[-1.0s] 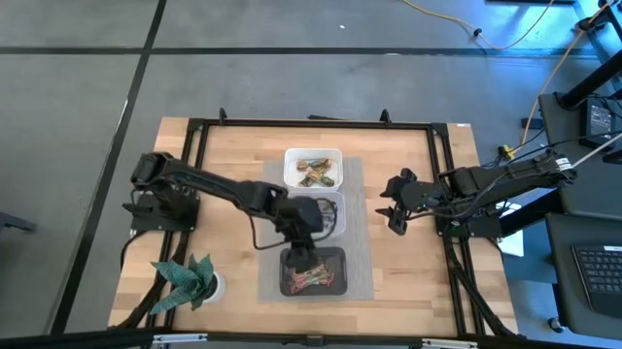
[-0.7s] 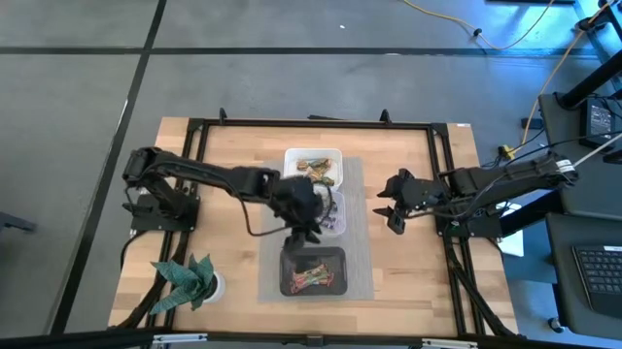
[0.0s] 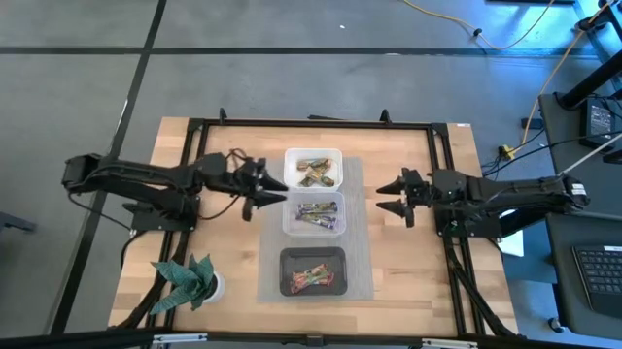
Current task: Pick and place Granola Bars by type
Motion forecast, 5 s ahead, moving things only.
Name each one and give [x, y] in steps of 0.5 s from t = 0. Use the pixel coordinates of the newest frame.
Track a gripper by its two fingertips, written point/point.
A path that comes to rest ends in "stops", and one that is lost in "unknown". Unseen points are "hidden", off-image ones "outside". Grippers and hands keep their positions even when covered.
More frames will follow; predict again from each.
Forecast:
robot's left gripper: [289, 190]/[287, 197] [263, 184]/[261, 191] [253, 180]/[251, 187] [247, 172]/[245, 178] [247, 170]/[245, 176] [248, 171]/[246, 177] [238, 153]/[239, 159] stops
robot's right gripper: [376, 204]/[376, 191] [383, 193]/[383, 181] [391, 188]/[392, 177] [400, 186]/[401, 174] [392, 192]/[391, 180] stops

